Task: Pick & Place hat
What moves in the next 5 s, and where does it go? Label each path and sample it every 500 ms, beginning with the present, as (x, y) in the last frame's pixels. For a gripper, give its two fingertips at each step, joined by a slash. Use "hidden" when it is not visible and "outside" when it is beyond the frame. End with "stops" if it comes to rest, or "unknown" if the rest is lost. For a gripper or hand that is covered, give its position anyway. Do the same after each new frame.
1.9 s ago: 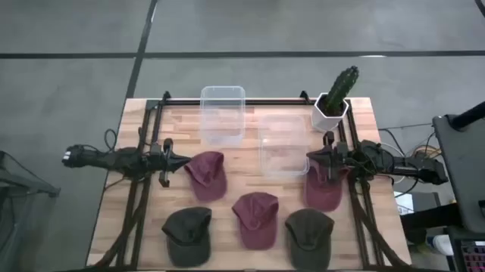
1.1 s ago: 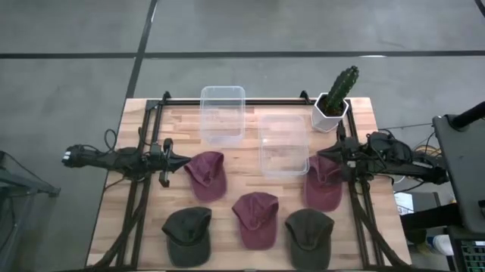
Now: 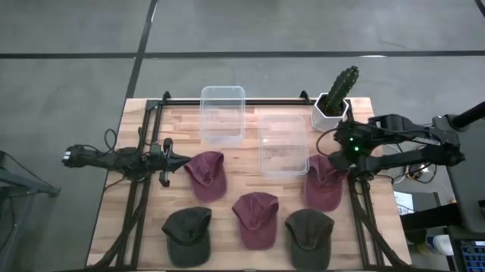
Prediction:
robot's right gripper: (334, 168)/(334, 168) (343, 186)/(343, 186) (343, 202)/(343, 202) (336, 205)/(344, 205) (336, 203)/(347, 204) (333, 200)/(344, 200) (329, 200)/(339, 201) (330, 200)/(338, 200) (335, 200)/(338, 200) (346, 196)/(347, 196) (346, 195)/(346, 195)

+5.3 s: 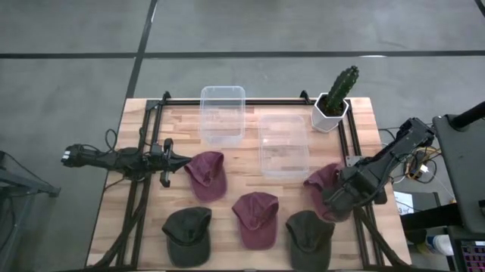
maroon cap: (327, 192) (313, 177) (299, 163) (290, 147) (286, 128) (291, 132) (289, 133) (285, 135) (283, 138) (282, 141) (281, 147)
robot's right gripper: (351, 203)/(351, 203) (361, 217)/(361, 217) (322, 195)/(322, 195) (309, 161)/(309, 161) (307, 150)/(307, 150) (309, 153)/(310, 153) (306, 155)/(306, 155) (303, 154)/(303, 154) (302, 155)/(302, 155) (300, 157)/(301, 157) (298, 158)/(302, 157)

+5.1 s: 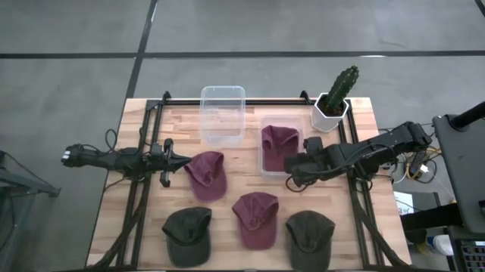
maroon cap: (256, 220) (256, 220) (256, 220) (256, 220) (256, 220) (256, 220) (256, 220) (256, 220) (256, 220) (256, 220) (247, 225)
robot's right gripper: (299, 158)/(302, 157) (294, 182)/(296, 179) (294, 208)/(295, 206) (287, 220)/(289, 218) (278, 222)/(285, 215) (271, 220)/(281, 215) (266, 216)/(277, 213) (267, 214)/(277, 213) (266, 215)/(275, 215) (270, 213)/(272, 213) (260, 215)/(260, 215)

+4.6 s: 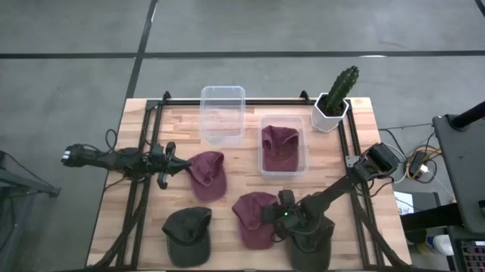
maroon cap: (256, 220) (245, 227) (248, 207) (263, 174) (281, 139) (279, 141) (278, 144) stops
robot's right gripper: (269, 213)/(270, 213) (258, 217)/(258, 217) (247, 211)/(247, 211) (285, 162)/(285, 162) (299, 129)/(299, 129) (292, 136)/(292, 136) (291, 137)/(292, 137) (292, 141)/(292, 141) (291, 146)/(292, 146) stops

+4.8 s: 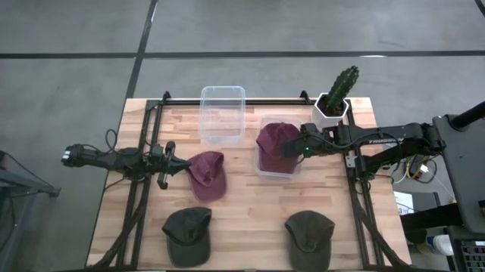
robot's left gripper: (191, 165)/(191, 165) (191, 165)/(191, 165) (191, 164)/(191, 164) (191, 164)/(191, 164) (189, 165)/(189, 165) (191, 163)/(191, 163) (189, 168)/(189, 168) (184, 174)/(184, 174) (186, 176)/(186, 176) (181, 175)/(182, 175) (183, 174)/(190, 177)
robot's right gripper: (288, 150)/(294, 150) (294, 148)/(299, 148) (293, 148)/(297, 147) (290, 149)/(294, 148) (289, 149)/(293, 147) (300, 160)/(303, 157) (318, 154)/(320, 151) (322, 149)/(322, 148) (325, 145)/(325, 144) stops

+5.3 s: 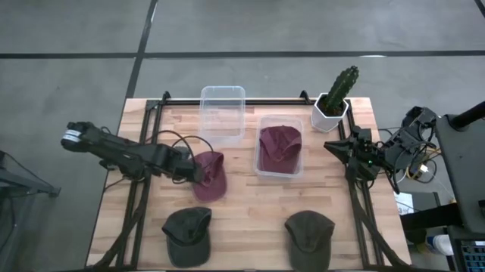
maroon cap: (207, 175) (207, 175) (207, 175) (209, 176) (217, 172) (244, 154) (270, 135) (281, 124) (282, 120) (284, 119) (286, 122)
robot's left gripper: (186, 175)/(195, 176) (191, 177)/(199, 175) (194, 179)/(202, 177) (199, 178)/(200, 178) (208, 170)/(208, 170) (229, 145)/(229, 145) (259, 128)/(259, 128) (266, 118)/(266, 118) (263, 113)/(263, 113) (264, 113)/(264, 113) (268, 117)/(268, 117)
robot's right gripper: (324, 146)/(324, 145) (324, 146)/(324, 145) (324, 146)/(324, 145) (324, 146)/(324, 145) (324, 146)/(324, 145) (322, 148)/(323, 147) (315, 153)/(317, 146) (309, 146)/(316, 137) (305, 138)/(312, 132) (300, 133)/(307, 128) (298, 124)/(306, 120)

